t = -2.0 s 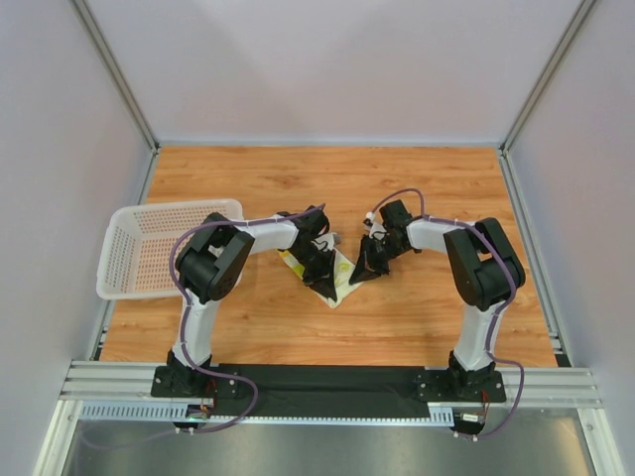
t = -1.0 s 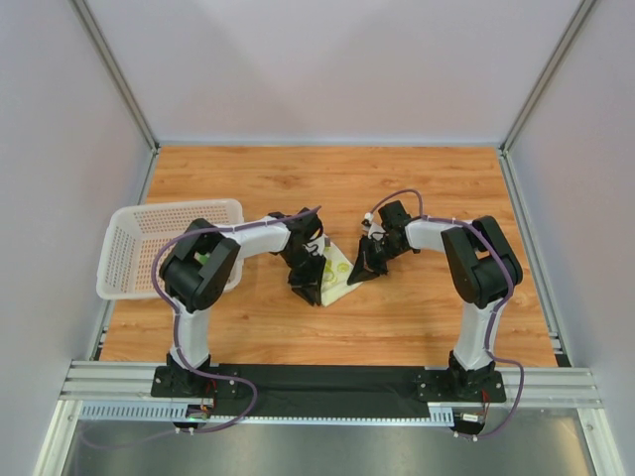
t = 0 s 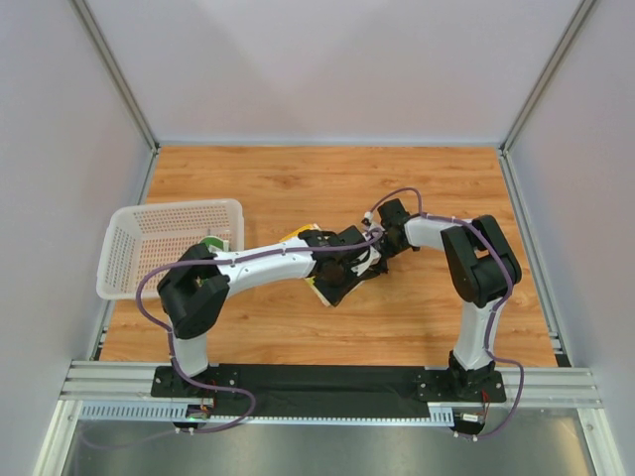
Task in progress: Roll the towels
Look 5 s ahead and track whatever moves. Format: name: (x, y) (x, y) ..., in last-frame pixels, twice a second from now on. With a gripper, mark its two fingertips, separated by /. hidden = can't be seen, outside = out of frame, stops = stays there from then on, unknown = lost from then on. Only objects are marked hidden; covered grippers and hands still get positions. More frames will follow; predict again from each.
yellow and white patterned towel: (319, 265) (319, 265) (319, 265) (320, 265) (321, 266) (324, 281) stops
robot's left gripper: (331, 297)/(338, 305) (333, 292)/(340, 299) (328, 292)/(337, 302) (328, 293)/(334, 300) (331, 297)/(332, 297) (337, 311)/(337, 312) (342, 304)/(342, 304) (344, 305)/(344, 305) (344, 306)/(344, 306) (330, 301)/(342, 303) (339, 290)/(352, 302)
robot's right gripper: (350, 281)/(350, 281) (350, 281)/(350, 281) (350, 281)/(350, 281) (350, 281)/(350, 281) (351, 275)/(351, 275) (368, 256)/(368, 256) (364, 258)/(377, 263) (357, 280)/(373, 287) (362, 287)/(369, 290) (364, 286)/(366, 287) (362, 285)/(363, 286)

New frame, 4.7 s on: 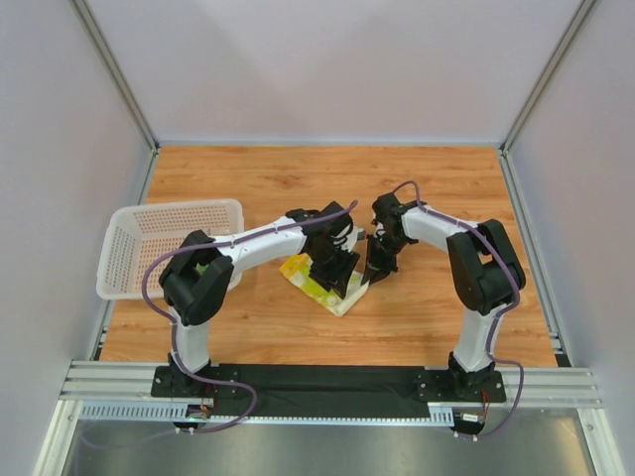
robot's left gripper: (331, 291)/(344, 297) (336, 295)/(348, 308) (333, 298)/(345, 311) (337, 302)/(347, 314) (339, 304)/(347, 315) (343, 309)/(344, 310) (345, 299)/(346, 300) (346, 301)/(347, 302) (341, 308)/(342, 309) (340, 308)/(341, 307) (335, 306)/(336, 306)
robot's right gripper: (364, 285)/(365, 285) (361, 285)/(363, 285) (361, 285)/(363, 285) (361, 286)/(363, 286) (361, 286)/(363, 286) (363, 287)/(364, 288) (364, 278)/(366, 279) (374, 252)/(380, 254) (385, 247)/(391, 249) (367, 255)/(378, 262) (360, 279)/(371, 286)

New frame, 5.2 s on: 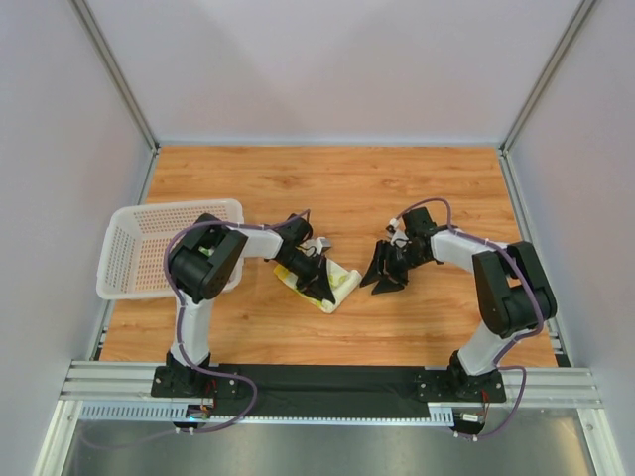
robot's left gripper: (333, 303)/(334, 303) (333, 297)/(334, 297) (334, 296)/(334, 295) (334, 294)/(335, 294) (328, 295)/(336, 291) (315, 286)/(327, 287) (335, 283)/(346, 293) (337, 286)/(348, 299) (336, 299)/(340, 304) (339, 300)/(339, 300) (330, 305)/(330, 305)
robot's right gripper: (360, 285)/(370, 292) (348, 281)/(359, 287) (339, 274)/(348, 281) (337, 272)/(344, 278) (342, 276)/(344, 277) (347, 278)/(350, 279) (347, 282)/(350, 283) (348, 284)/(351, 285) (348, 286)/(351, 287) (351, 285)/(355, 286) (359, 268)/(374, 275)

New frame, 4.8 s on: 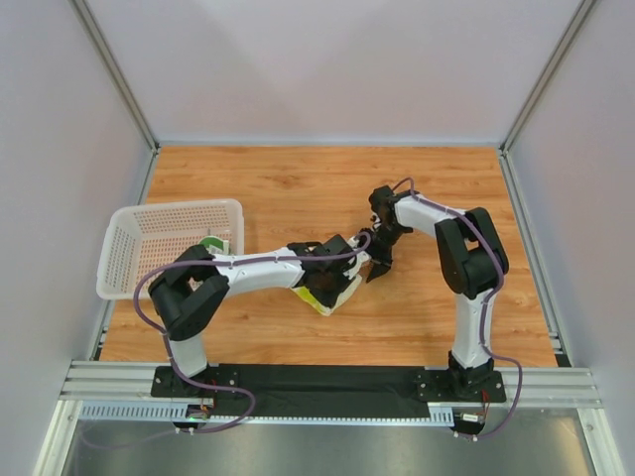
yellow and white patterned towel: (322, 281) (311, 287) (309, 289) (307, 291) (315, 281) (329, 274) (334, 276) (334, 278) (333, 280) (326, 281) (322, 281)
robot's left gripper: (332, 305)/(332, 305) (324, 308)/(324, 308) (325, 309)/(325, 309) (325, 309)/(325, 309) (322, 303)/(325, 304) (329, 290)/(341, 297) (338, 291)/(351, 306) (339, 294)/(348, 305) (343, 301)/(344, 302) (335, 302)/(337, 302) (333, 298)/(334, 299)
robot's right gripper: (354, 274)/(368, 281) (363, 261)/(376, 271) (337, 281)/(351, 291) (329, 278)/(338, 286) (339, 282)/(339, 282) (362, 273)/(362, 273) (360, 272)/(360, 273) (360, 276)/(360, 276) (359, 275)/(367, 279) (366, 248)/(377, 257) (351, 276)/(361, 285)

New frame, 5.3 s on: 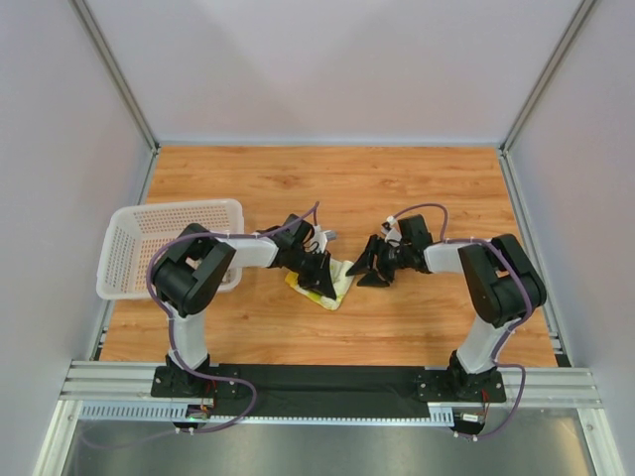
robot's left gripper: (334, 298)/(335, 298) (334, 298)/(335, 298) (325, 295)/(333, 296) (318, 288)/(331, 296) (332, 289)/(345, 300) (330, 299)/(342, 311) (332, 300)/(336, 305) (332, 301)/(336, 305) (327, 304)/(330, 305) (321, 301)/(324, 301) (320, 301)/(323, 300)
robot's right gripper: (347, 274)/(356, 282) (341, 274)/(348, 280) (343, 276)/(345, 278) (344, 275)/(347, 277) (345, 278)/(348, 280) (345, 280)/(348, 281) (345, 280)/(348, 281) (356, 276)/(367, 283) (374, 249)/(386, 259) (350, 267)/(362, 277) (330, 274)/(340, 282)

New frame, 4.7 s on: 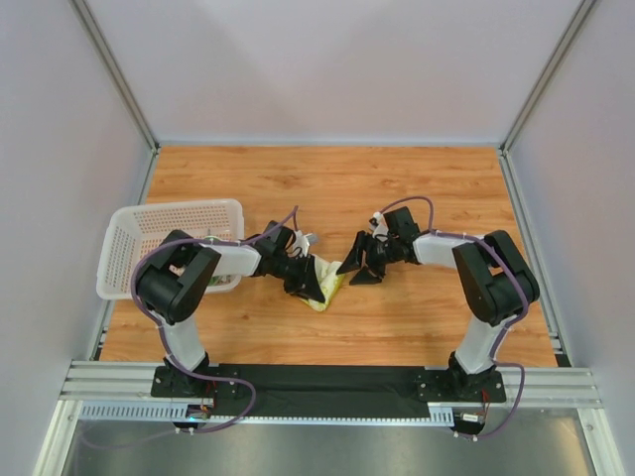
yellow and white patterned towel: (319, 282) (317, 281) (317, 279) (322, 276) (329, 274) (332, 275) stops
robot's left gripper: (321, 301)/(324, 300) (320, 301)/(322, 300) (315, 298)/(322, 295) (299, 274)/(324, 280) (323, 271)/(343, 290) (325, 284)/(341, 300) (326, 286)/(338, 299) (327, 293)/(332, 299) (333, 293)/(337, 297) stops
robot's right gripper: (338, 272)/(349, 281) (327, 274)/(335, 280) (330, 276)/(333, 278) (338, 272)/(342, 274) (342, 270)/(346, 272) (343, 271)/(347, 273) (343, 272)/(347, 273) (345, 276)/(349, 278) (356, 262)/(367, 269) (356, 247)/(367, 256) (344, 263)/(356, 272)

